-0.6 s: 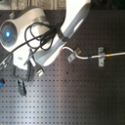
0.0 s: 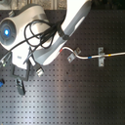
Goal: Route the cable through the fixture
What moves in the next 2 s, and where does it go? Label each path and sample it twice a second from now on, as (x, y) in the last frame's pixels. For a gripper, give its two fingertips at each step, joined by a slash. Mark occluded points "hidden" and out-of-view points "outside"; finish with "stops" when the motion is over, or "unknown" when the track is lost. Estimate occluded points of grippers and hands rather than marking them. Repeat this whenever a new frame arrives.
robot's right gripper: (33, 48)/(33, 46) (32, 47)/(33, 46) (33, 49)/(34, 48) (32, 48)/(33, 47) (30, 50)/(31, 49)

